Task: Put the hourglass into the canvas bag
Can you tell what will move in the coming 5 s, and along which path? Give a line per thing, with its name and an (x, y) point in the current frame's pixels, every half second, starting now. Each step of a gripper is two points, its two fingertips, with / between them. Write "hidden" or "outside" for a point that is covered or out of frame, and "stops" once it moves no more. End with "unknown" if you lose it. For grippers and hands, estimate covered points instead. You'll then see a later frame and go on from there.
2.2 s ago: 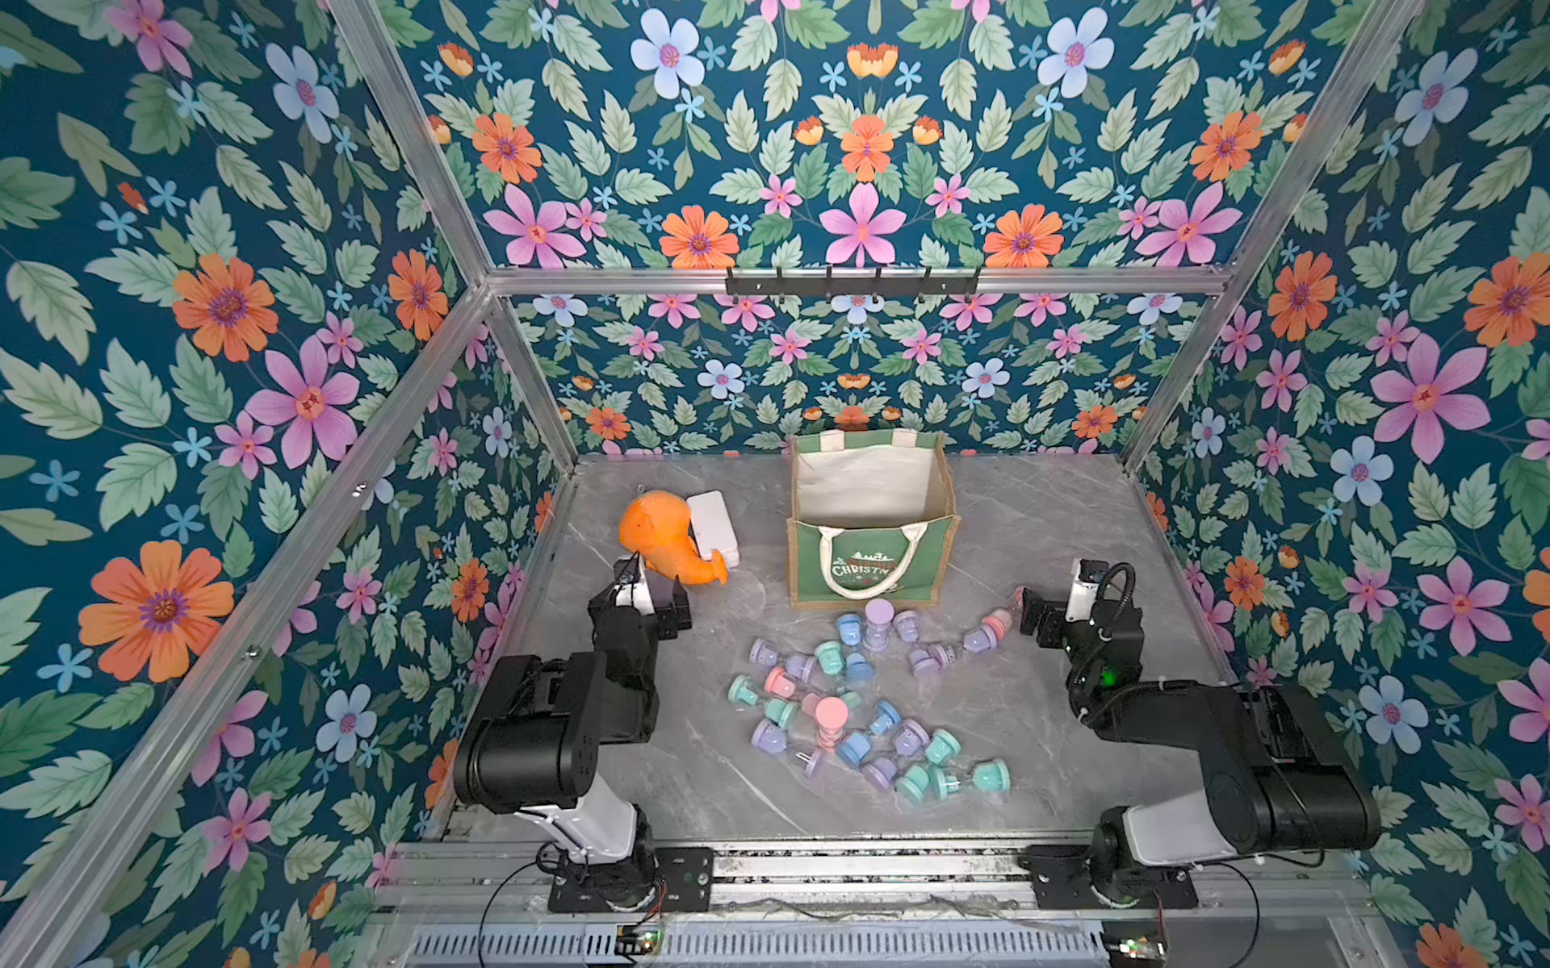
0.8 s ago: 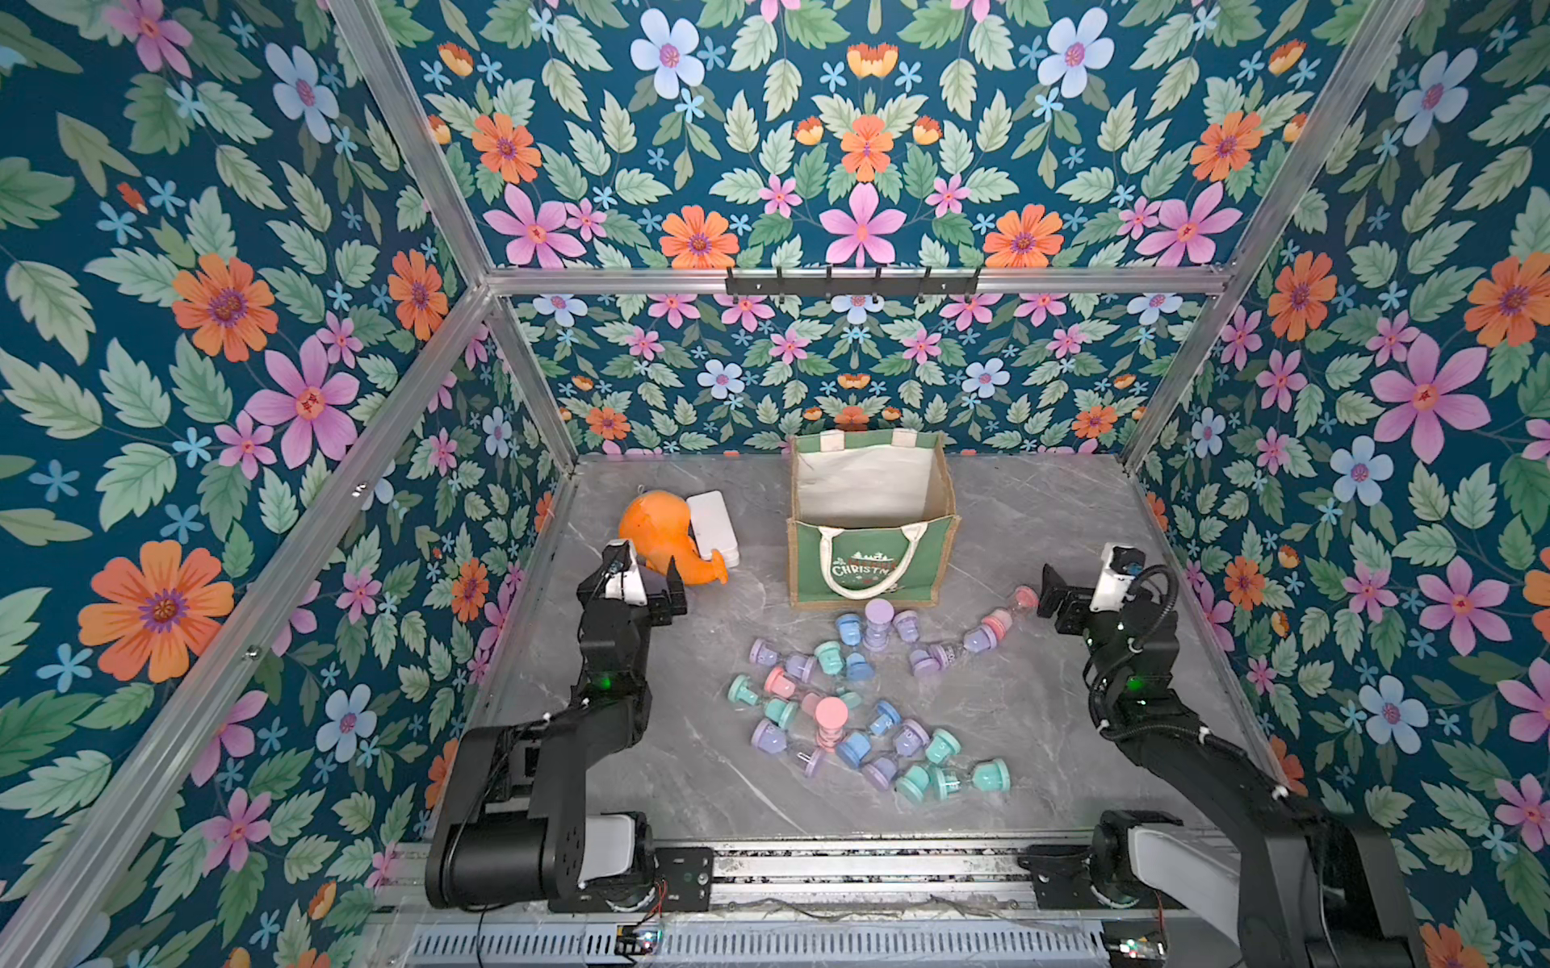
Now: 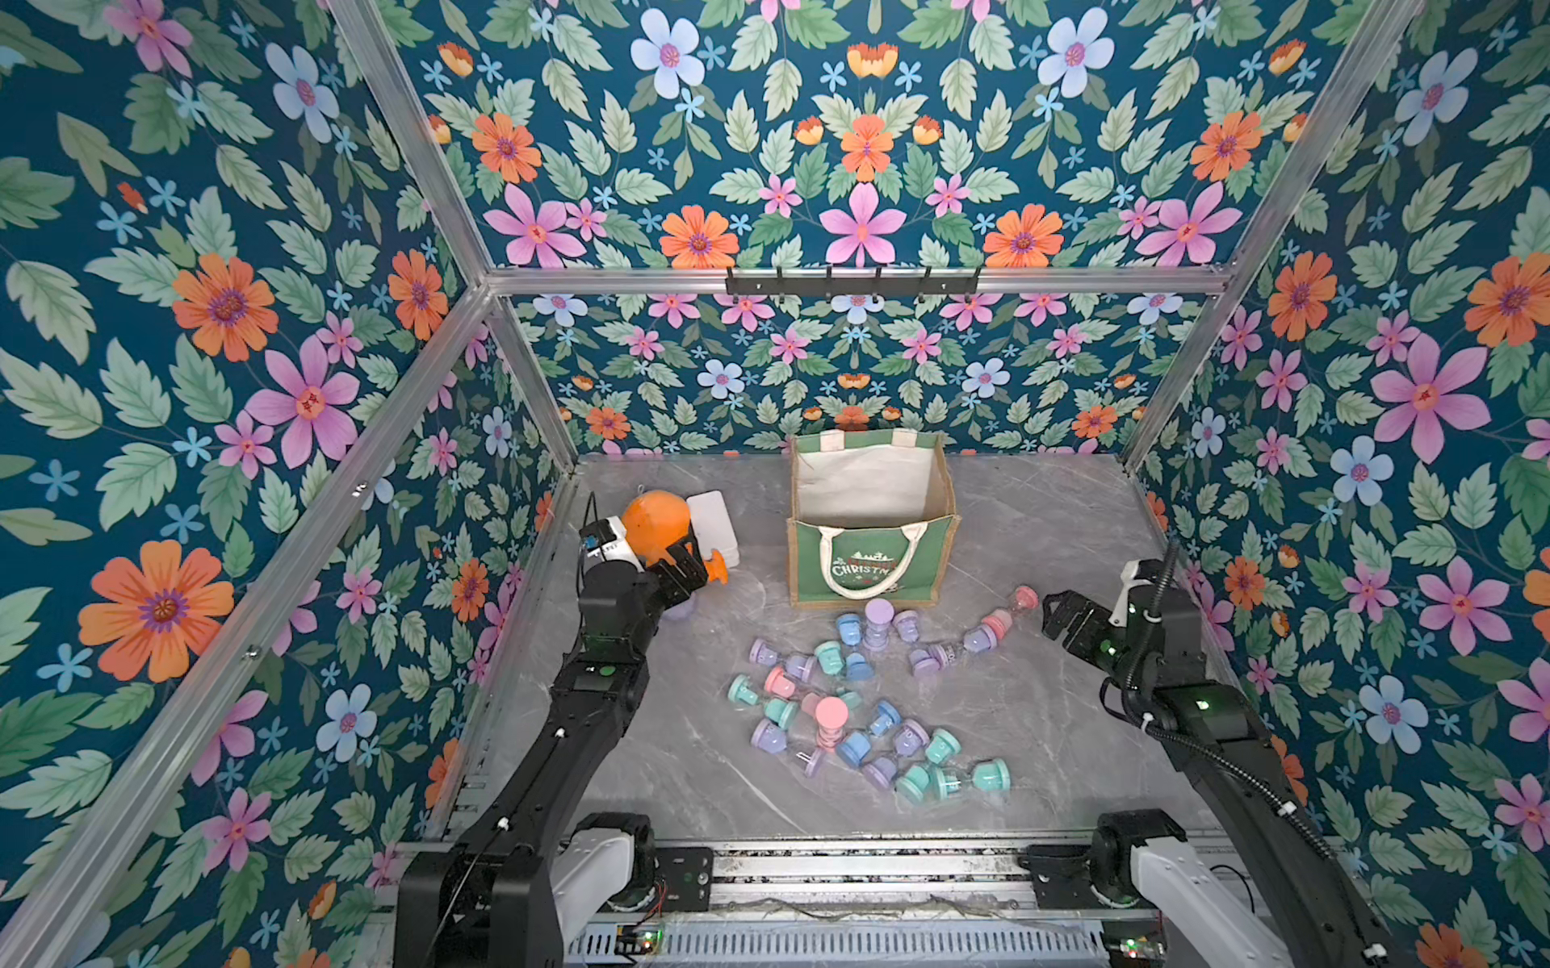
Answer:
teal hourglass: (971, 779) (971, 779) (971, 779) (971, 779) (971, 779) (969, 789) (971, 796) (971, 794) (986, 731) (955, 563) hidden
left gripper: (593, 520)/(690, 537) (737, 585)/(780, 613) (829, 628)/(837, 663) (843, 636)/(846, 674) (857, 644)/(855, 685) (860, 641)/(855, 685) (857, 639)/(855, 682) (860, 634)/(855, 678) (860, 598)/(857, 644) (833, 519)/(838, 564) (828, 502)/(834, 544)
right gripper: (1051, 595)/(1044, 629) (1000, 645)/(997, 687) (964, 689)/(970, 734) (952, 725)/(972, 766) (940, 760)/(974, 799) (942, 772)/(983, 806) (954, 779)/(986, 806) (957, 777)/(988, 803) (969, 714)/(1000, 738) (938, 561)/(967, 575) (880, 486)/(905, 497)

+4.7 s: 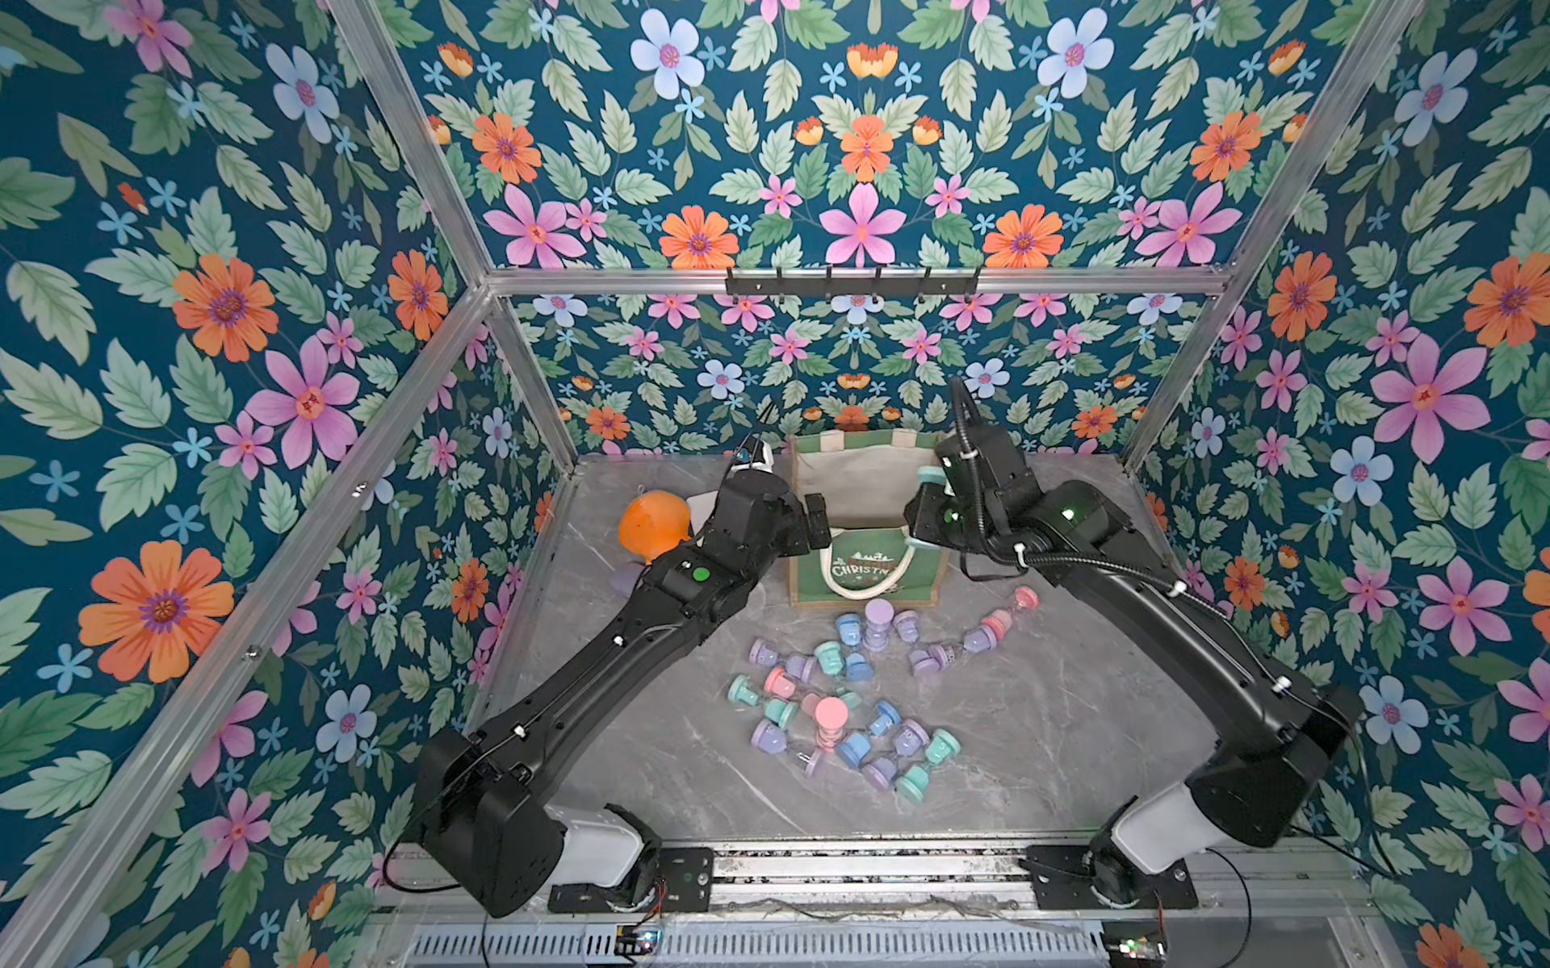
purple hourglass: (877, 624) (877, 624) (877, 624) (877, 624) (877, 624) (877, 624) (877, 624) (877, 624) (877, 624) (877, 620) (870, 585)
left gripper: (821, 496)/(828, 540) (833, 506)/(838, 547) (833, 509)/(837, 551) (833, 513)/(836, 554) (828, 534)/(829, 576) (824, 556)/(822, 597) (819, 573)/(816, 614) (813, 584)/(811, 625) (811, 588)/(809, 629) (811, 582)/(810, 623) (808, 561)/(810, 602)
right gripper: (911, 501)/(940, 508) (860, 477)/(881, 489) (856, 492)/(879, 506) (852, 508)/(877, 523) (866, 538)/(881, 561) (879, 568)/(886, 599) (881, 594)/(890, 624) (866, 614)/(893, 628) (860, 622)/(891, 628) (863, 618)/(890, 624) (861, 579)/(885, 590)

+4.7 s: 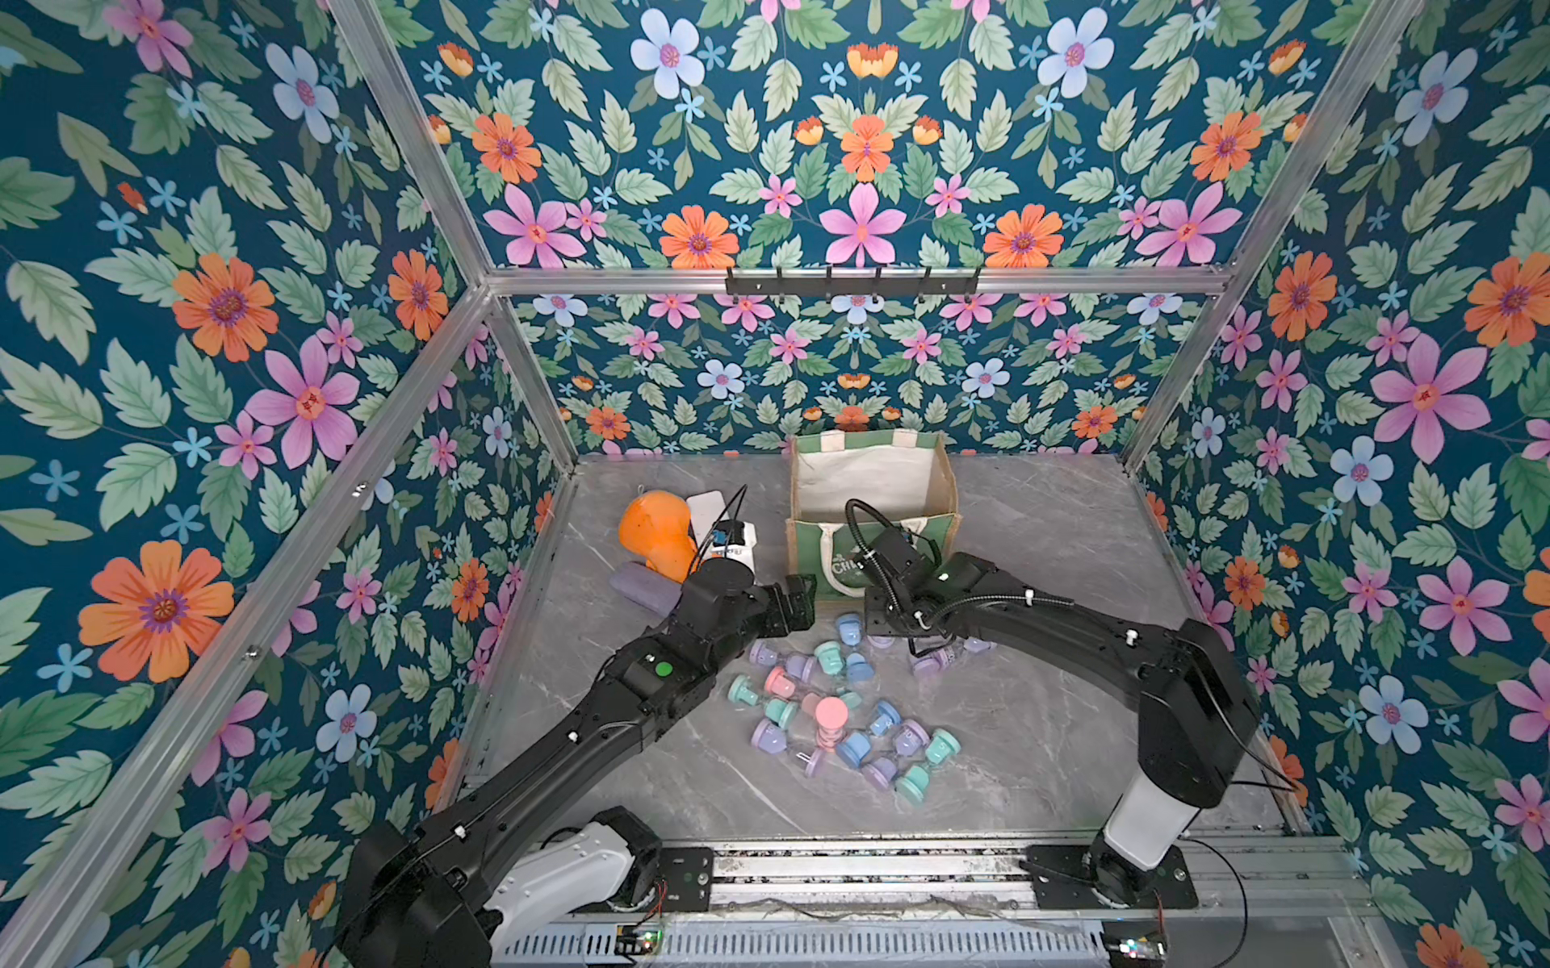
purple hourglass: (877, 617) (866, 564) (854, 511) (848, 479) hidden hidden (828, 515) stops
left gripper: (811, 578)/(811, 620) (807, 549)/(809, 590) (802, 519)/(806, 560) (800, 501)/(803, 541) (802, 501)/(802, 540) (806, 501)/(806, 540) (806, 499)/(806, 537) (799, 506)/(797, 547) (797, 559)/(792, 603) (785, 600)/(781, 643) (773, 616)/(769, 660)
right gripper: (865, 615)/(891, 622) (858, 556)/(881, 569) (852, 497)/(871, 516) (838, 471)/(856, 492) (814, 494)/(836, 511) (818, 506)/(842, 521) (826, 491)/(850, 511) (843, 467)/(860, 489) (831, 554)/(838, 595) (815, 663)/(827, 704) (796, 706)/(824, 736)

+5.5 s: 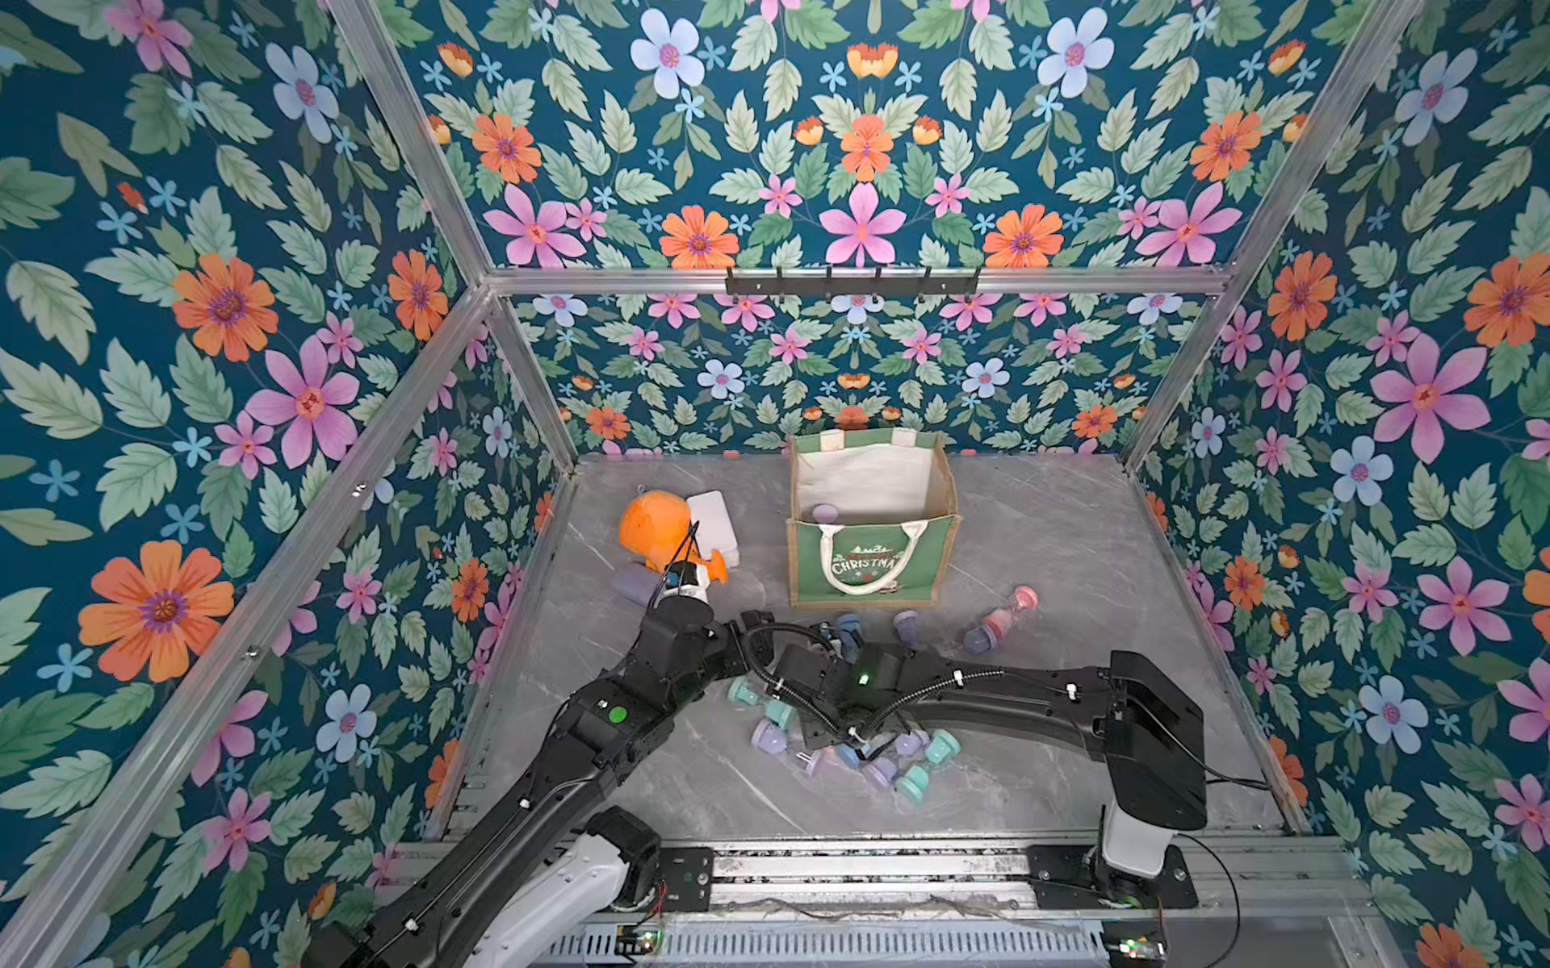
pink hourglass: hidden hidden (823, 699) (855, 605) (863, 514) (828, 513) hidden hidden hidden hidden hidden
left gripper: (770, 615)/(768, 658) (770, 612)/(768, 656) (768, 590)/(770, 635) (776, 556)/(779, 601) (793, 521)/(797, 564) (802, 508)/(804, 549) (806, 507)/(807, 549) (810, 507)/(809, 548) (814, 506)/(811, 547) (818, 533)/(814, 575) (822, 559)/(816, 602)
right gripper: (802, 716)/(828, 738) (802, 716)/(828, 738) (815, 688)/(832, 717) (852, 585)/(867, 623) (864, 494)/(880, 524) (821, 494)/(840, 518) (826, 498)/(845, 521) (831, 502)/(850, 524) (836, 506)/(855, 528) (868, 535)/(881, 566) (901, 565)/(907, 604)

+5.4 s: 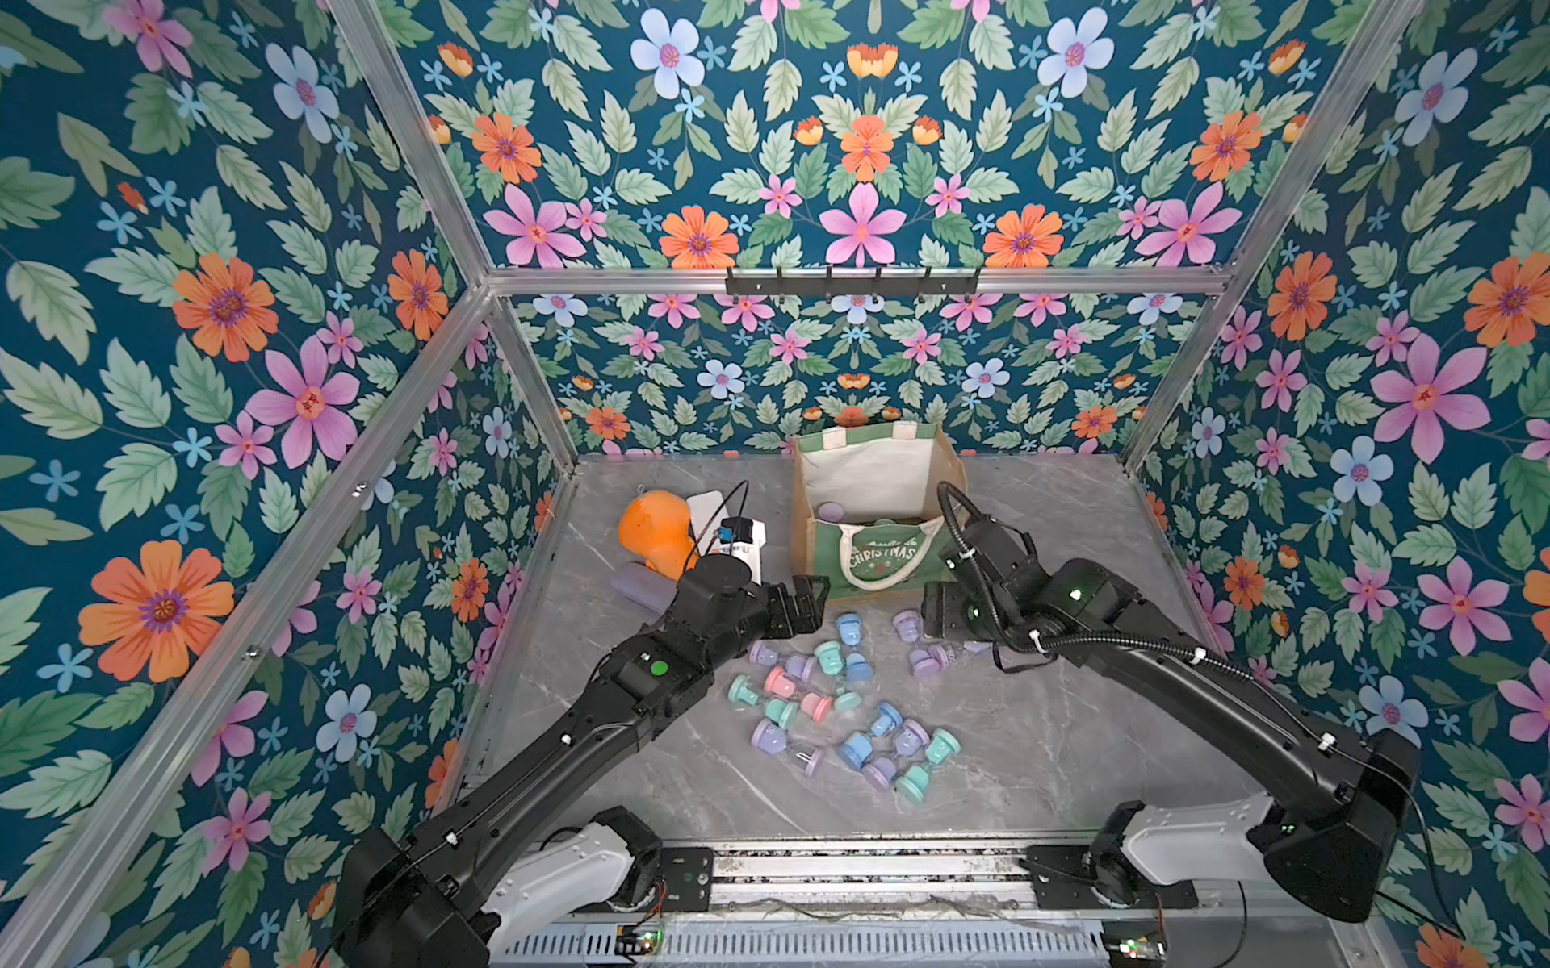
purple hourglass: (961, 646) (961, 646) hidden hidden hidden hidden hidden hidden hidden (918, 472) (852, 455)
left gripper: (826, 581)/(819, 624) (850, 603)/(843, 649) (860, 605)/(852, 649) (857, 605)/(852, 649) (857, 605)/(852, 649) (857, 605)/(852, 648) (857, 601)/(852, 645) (855, 590)/(850, 636) (838, 552)/(838, 600) (814, 515)/(814, 561) (811, 501)/(811, 544)
right gripper: (928, 588)/(928, 634) (961, 627)/(952, 661) (935, 632)/(966, 670) (937, 641)/(974, 675) (940, 655)/(969, 681) (942, 661)/(969, 685) (945, 661)/(970, 685) (957, 653)/(978, 673) (966, 566)/(976, 598) (894, 494)/(918, 503) (838, 477)/(862, 486)

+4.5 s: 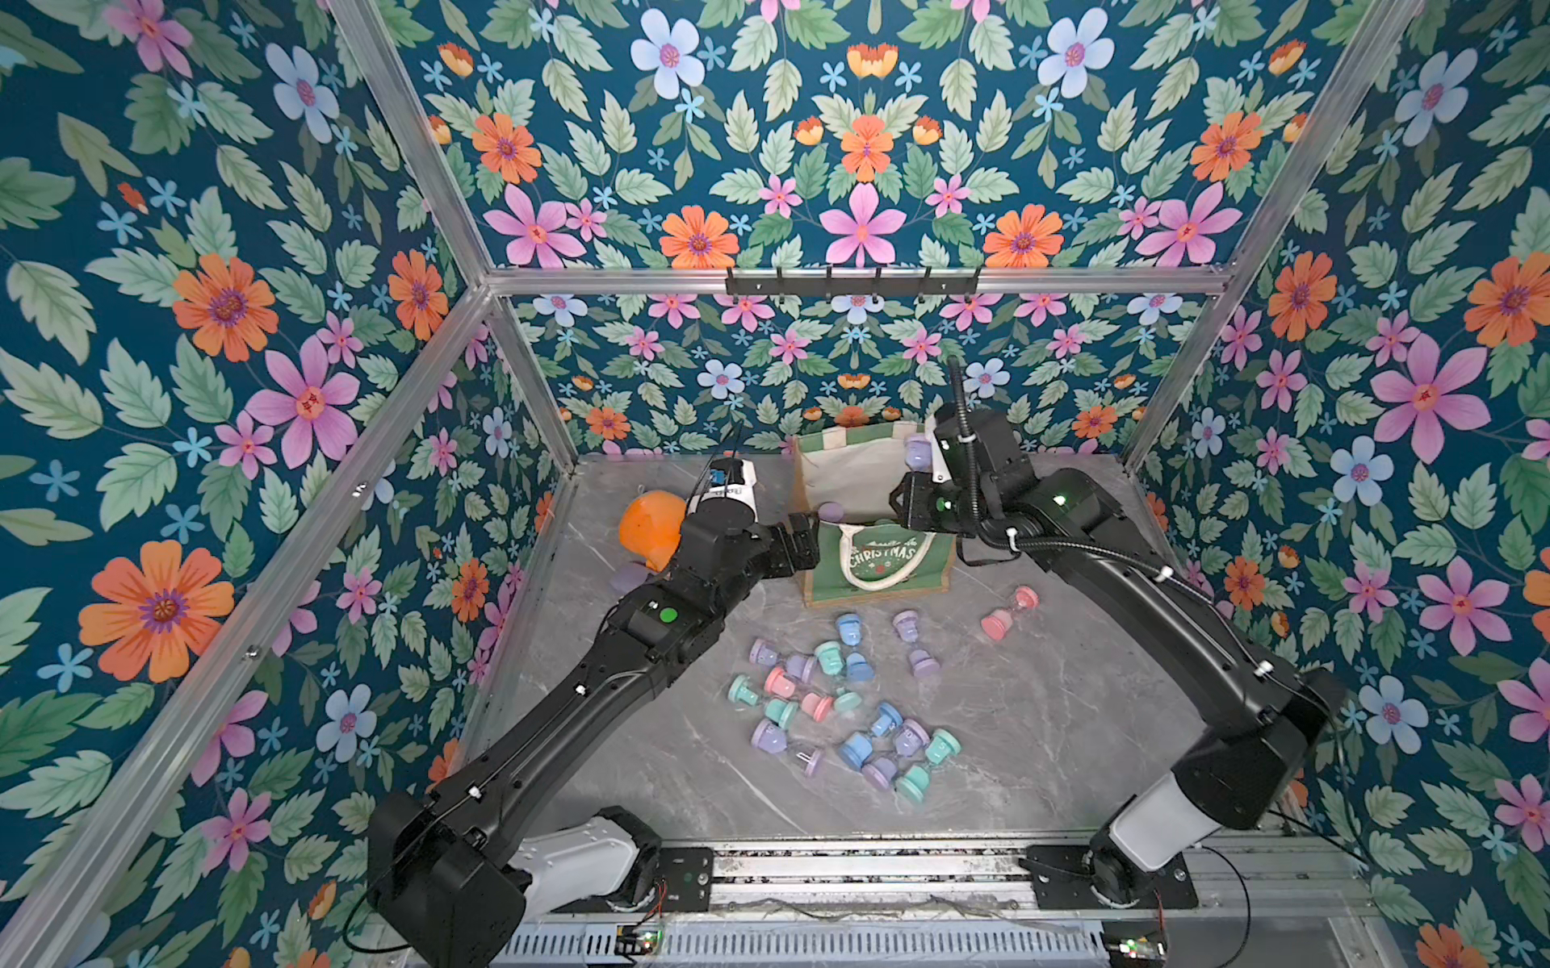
purple hourglass: (918, 472) (852, 455) hidden hidden hidden hidden hidden hidden hidden hidden hidden
left gripper: (814, 515)/(814, 561) (811, 501)/(811, 544) (814, 499)/(811, 540) (814, 501)/(814, 542) (814, 499)/(814, 540) (810, 514)/(809, 557) (837, 552)/(832, 596) (884, 601)/(875, 647) (930, 617)/(915, 663) stops
right gripper: (894, 494)/(918, 503) (838, 477)/(862, 486) (826, 503)/(850, 515) (821, 506)/(850, 523) (819, 486)/(845, 506) (876, 481)/(892, 506) (937, 530)/(958, 561) (997, 610)/(1031, 646) (981, 607)/(1020, 639) stops

